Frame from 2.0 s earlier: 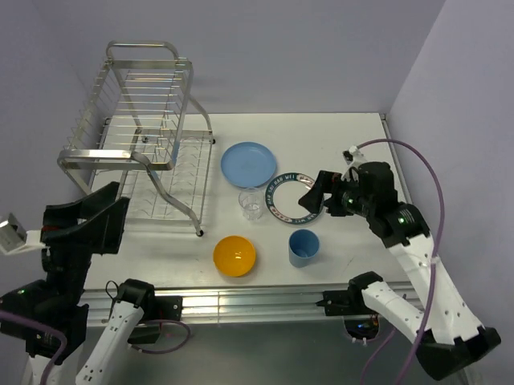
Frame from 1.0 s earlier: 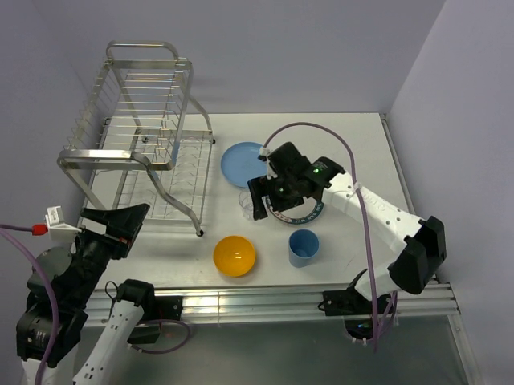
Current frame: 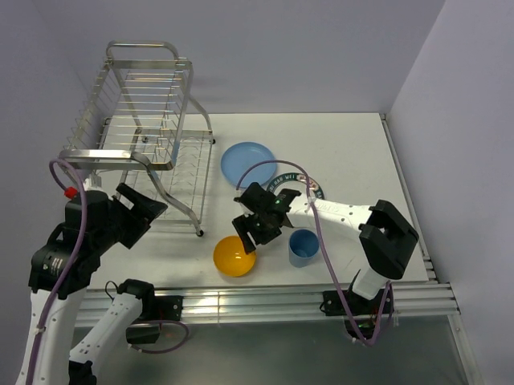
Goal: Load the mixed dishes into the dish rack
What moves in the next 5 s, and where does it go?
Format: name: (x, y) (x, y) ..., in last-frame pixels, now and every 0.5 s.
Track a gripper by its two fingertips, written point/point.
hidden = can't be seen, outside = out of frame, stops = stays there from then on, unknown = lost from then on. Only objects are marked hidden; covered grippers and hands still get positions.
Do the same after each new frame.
orange bowl: (234, 256) (234, 256) (235, 255) (228, 195) (208, 185) (194, 177) (192, 170) (190, 161) (190, 138) (188, 135) (186, 130)
robot's left gripper: (148, 226)/(164, 206) (149, 227)/(167, 210) (152, 228)/(169, 211) (160, 224)/(175, 208) (163, 222)/(172, 207) (161, 232)/(170, 220) (163, 243)/(169, 230) (165, 244)/(172, 231) (168, 246)/(175, 234) (167, 249)/(174, 237) (168, 251)/(176, 240)
robot's right gripper: (246, 252)/(263, 243) (243, 255)/(252, 251) (248, 249)/(248, 249) (243, 189)/(243, 189) (221, 172)/(221, 172) (213, 176)/(213, 176) (202, 176)/(203, 175) (215, 151)/(215, 151) (207, 124)/(207, 123) (203, 129)/(203, 129) (200, 123)/(200, 123)

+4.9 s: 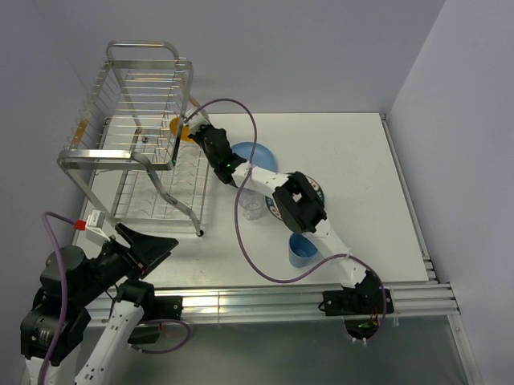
blue plate: (248, 164) (248, 164) (248, 164) (248, 164) (248, 164) (248, 164) (248, 164) (248, 165) (245, 166) (258, 130) (260, 141)
robot's left gripper: (168, 251)/(176, 240) (169, 254)/(178, 244) (169, 255)/(178, 245) (167, 255)/(177, 244) (167, 247)/(178, 233) (163, 241)/(176, 227) (160, 248)/(176, 235) (162, 251)/(178, 238) (170, 231)/(184, 217) (183, 148)/(191, 134) (181, 125)/(194, 113)
robot's right gripper: (200, 123)/(200, 123) (200, 127)/(200, 127) (197, 131)/(198, 130) (198, 145)/(209, 134) (207, 117)/(230, 108) (269, 143)/(294, 146) (262, 161)/(285, 161) (264, 170)/(276, 169) (270, 162)/(270, 162) (292, 126)/(292, 126) (300, 140)/(300, 140)

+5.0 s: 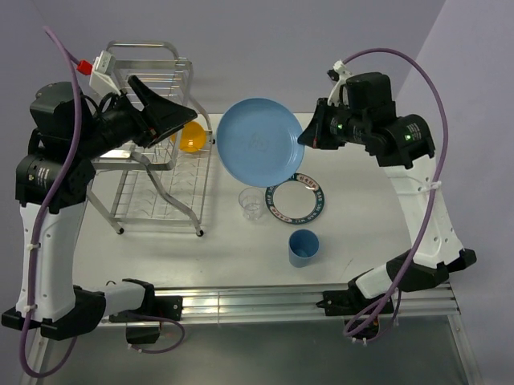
blue plate: (260, 142) (243, 150) (225, 149) (223, 158) (208, 168) (171, 87) (141, 74) (125, 85) (123, 93) (123, 98) (123, 99)
robot's left gripper: (181, 125)/(194, 114) (195, 130)/(209, 122) (208, 142)/(214, 139) (206, 151)/(209, 151) (192, 143)/(204, 146) (75, 154)/(84, 153) (98, 177)/(112, 169) (104, 192)/(118, 182) (104, 197)/(115, 186) (108, 200)/(117, 187) (110, 201)/(118, 187)
robot's right gripper: (300, 139)/(300, 139) (282, 146)/(282, 146) (265, 142)/(265, 142) (241, 151)/(249, 148) (227, 159)/(229, 157) (196, 89)/(200, 84) (157, 70)/(161, 65) (141, 77)/(144, 71) (140, 92)/(143, 86) (141, 91)/(144, 85) (138, 98)/(149, 78)

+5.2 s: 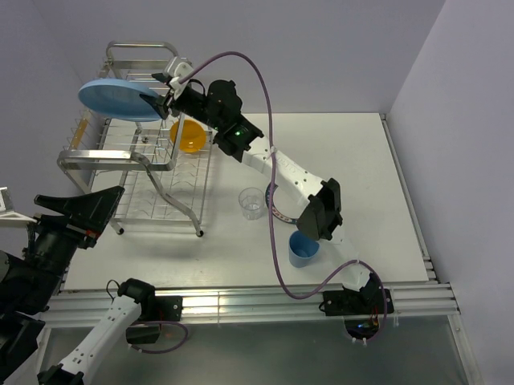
blue plate: (123, 99) (122, 98) (122, 93) (122, 94) (122, 96) (122, 101) (121, 103) (121, 103) (115, 106) (113, 102) (116, 97)
robot's left gripper: (112, 201)/(120, 187) (113, 201)/(121, 186) (116, 202)/(124, 186) (119, 203)/(127, 187) (119, 203)/(126, 187) (124, 204)/(131, 188) (125, 205)/(133, 188) (125, 206)/(133, 189) (127, 207)/(135, 190) (130, 204)/(140, 186) (107, 174)/(106, 155)
robot's right gripper: (138, 97)/(149, 77) (135, 95)/(148, 74) (139, 82)/(153, 62) (138, 92)/(146, 77) (134, 97)/(139, 88) (130, 106)/(138, 92) (135, 120)/(149, 95) (135, 108)/(149, 85) (148, 89)/(149, 87) (138, 101)/(139, 99) (157, 86)/(159, 85)

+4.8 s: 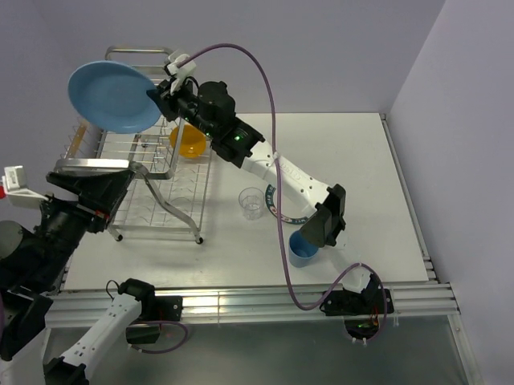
blue plate: (115, 97) (117, 98) (119, 98) (120, 100) (124, 102) (126, 103) (127, 107) stops
two-tier metal dish rack: (140, 150) (139, 151) (139, 151) (139, 152) (143, 154) (144, 155) (144, 159) stops
robot's left gripper: (124, 189)/(131, 171) (98, 166)/(86, 144) (75, 172)/(47, 151) (69, 184)/(36, 165) (71, 185)/(39, 166) (79, 186)/(49, 166) (86, 188)/(60, 165) (98, 196)/(78, 173) (127, 198)/(120, 173) (161, 205)/(171, 181) (166, 218)/(180, 200)
robot's right gripper: (146, 92)/(149, 90) (156, 88)/(158, 86) (152, 92)/(155, 90) (151, 100)/(154, 98) (157, 99)/(159, 97) (152, 107)/(171, 90) (152, 114)/(175, 91) (153, 118)/(178, 92) (249, 100)/(284, 93) (312, 177)/(331, 191) (307, 205)/(316, 219)

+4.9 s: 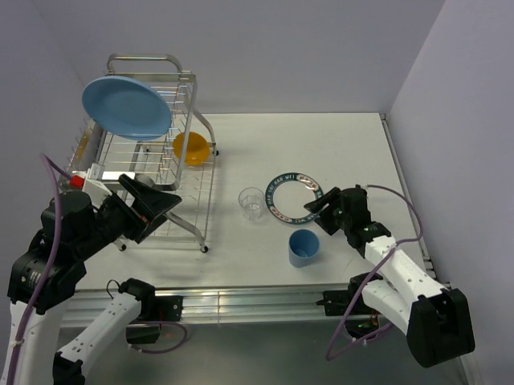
white plate with green lettered rim: (295, 198) (295, 198) (284, 189) (291, 188) (287, 141) (248, 88) (164, 90) (114, 108) (115, 118) (118, 123) (123, 124)
robot's left gripper: (165, 217)/(179, 198) (158, 224)/(172, 208) (147, 230)/(158, 218) (129, 247)/(137, 240) (116, 258)/(123, 245) (115, 266)/(123, 249) (131, 262)/(141, 244) (132, 262)/(142, 245) (132, 265)/(143, 247) stops
robot's right gripper: (306, 205)/(316, 219) (307, 206)/(315, 220) (300, 204)/(301, 205) (309, 200)/(309, 200) (311, 150)/(311, 150) (285, 92)/(286, 92) (200, 83)/(200, 83) (145, 98)/(145, 98) (143, 111)/(143, 111) (149, 111)/(149, 111) (154, 114)/(154, 114)

